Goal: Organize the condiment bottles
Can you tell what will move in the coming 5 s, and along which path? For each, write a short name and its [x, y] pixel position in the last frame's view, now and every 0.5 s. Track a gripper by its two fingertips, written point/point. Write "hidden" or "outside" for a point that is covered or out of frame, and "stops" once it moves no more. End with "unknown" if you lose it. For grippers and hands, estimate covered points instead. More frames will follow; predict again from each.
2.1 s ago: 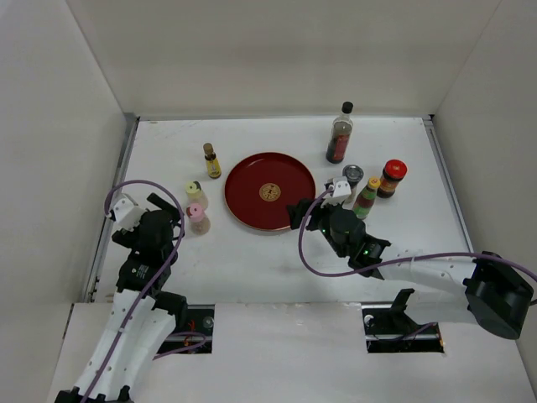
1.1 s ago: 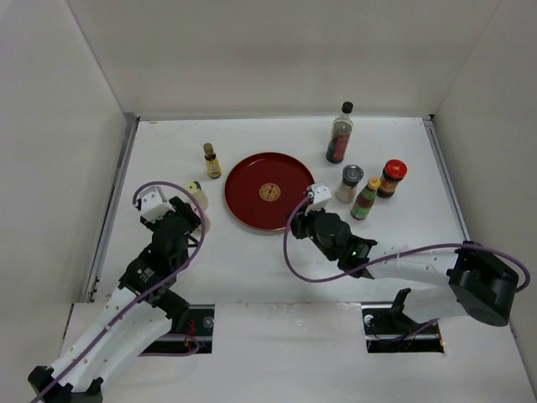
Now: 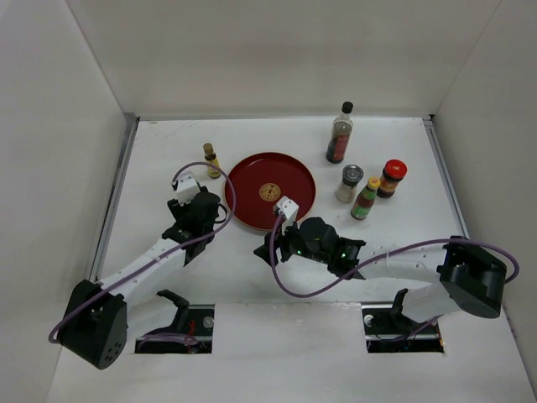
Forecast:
pink-capped spice shaker: hidden [232, 193] [254, 170] [258, 165] stops
small yellow-label bottle: [211, 160] [211, 160] [211, 160] [211, 160] [211, 160] [211, 160] [225, 155] hidden hidden [241, 168] [241, 168]
robot's left gripper: [186, 211]/[203, 204] [203, 193]/[218, 188] [244, 158]/[258, 156] [243, 158]/[265, 155] [202, 138]/[222, 130] [199, 149]/[213, 144] [208, 144]/[216, 141] [232, 146]/[241, 145] [235, 155]/[245, 154] [215, 151]/[241, 145] [181, 192]/[205, 181]
robot's right gripper: [253, 251]/[266, 237] [271, 227]/[282, 218] [294, 206]/[300, 204] [296, 207]/[304, 204] [293, 209]/[306, 204] [292, 211]/[306, 206] stops

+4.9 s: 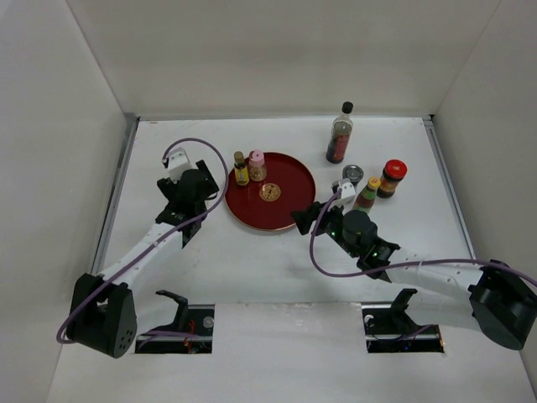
green-label sauce bottle with yellow cap: [366, 198] [366, 198] [366, 198] [366, 198] [366, 198] [366, 198] [366, 198] [366, 198] [364, 198] [307, 184] [284, 162]
robot's left gripper: [180, 189]/[205, 178] [185, 190]/[197, 185] [201, 181]/[215, 176] [228, 184]/[242, 181] [229, 188]/[246, 185] [202, 180]/[232, 170] [188, 206]/[215, 194] [196, 209]/[221, 200] stops
robot's right gripper: [291, 212]/[306, 207] [290, 212]/[306, 207] [290, 213]/[306, 208] [287, 215]/[303, 209] [270, 235]/[283, 223] [277, 223]/[280, 220] [348, 173]/[377, 180] [361, 179]/[382, 184] [360, 188]/[373, 190] [300, 161]/[312, 160] [279, 144]/[290, 143]

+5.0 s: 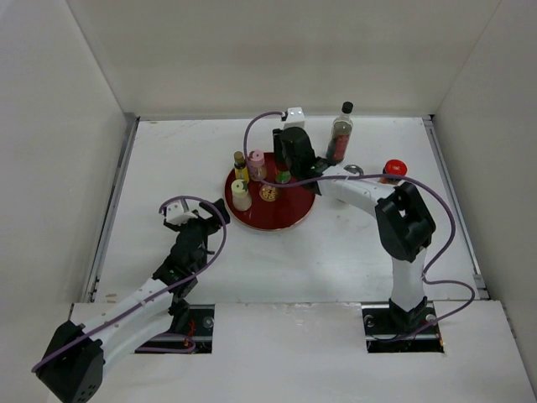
tall dark sauce bottle with black cap: [340, 133] [340, 133] [340, 133] [340, 134] [342, 135] [326, 146] [288, 172] [270, 173] stops
robot's right gripper: [279, 145]/[289, 143] [274, 139]/[294, 137] [316, 104]/[342, 106] [336, 111]/[357, 112] [344, 117]/[355, 117] [326, 115]/[338, 114] [280, 148]/[291, 145] [264, 154]/[274, 151] [254, 152]/[272, 146] [292, 150]/[322, 145] [336, 170]/[363, 174]

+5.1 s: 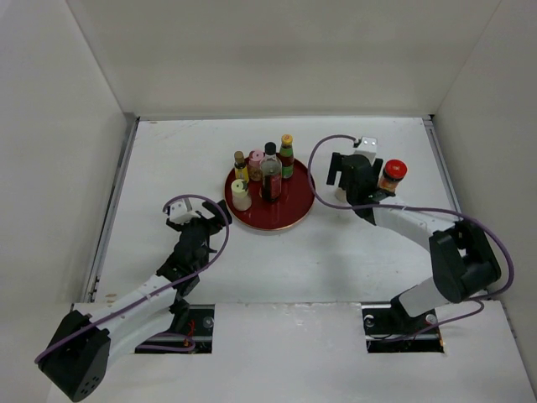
grey-lidded salt grinder: [349, 183] [344, 181] [307, 176] [304, 181] stops
red-lidded sauce jar: [391, 178] [391, 178] [391, 178] [391, 178] hidden hidden hidden [329, 201] [285, 189] [279, 199] [279, 201]
robot's right gripper: [336, 170]/[364, 174] [335, 169]/[354, 171] [299, 163]/[319, 162] [291, 165]/[317, 164] [376, 151]/[403, 164] [384, 170]/[407, 180] [364, 183]/[384, 189] [318, 199]/[340, 198] [276, 189]/[297, 185] [268, 200]/[290, 195] [295, 180]/[325, 178]

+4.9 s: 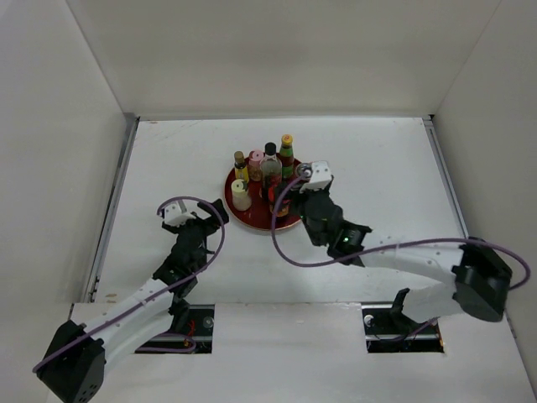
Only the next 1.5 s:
robot's left gripper: [193, 211]/[218, 199] [195, 216]/[223, 204] [195, 224]/[223, 212] [197, 222]/[225, 211]
robot's right gripper: [275, 185]/[305, 180] [347, 193]/[373, 202] [349, 201]/[372, 213] [347, 201]/[370, 212]

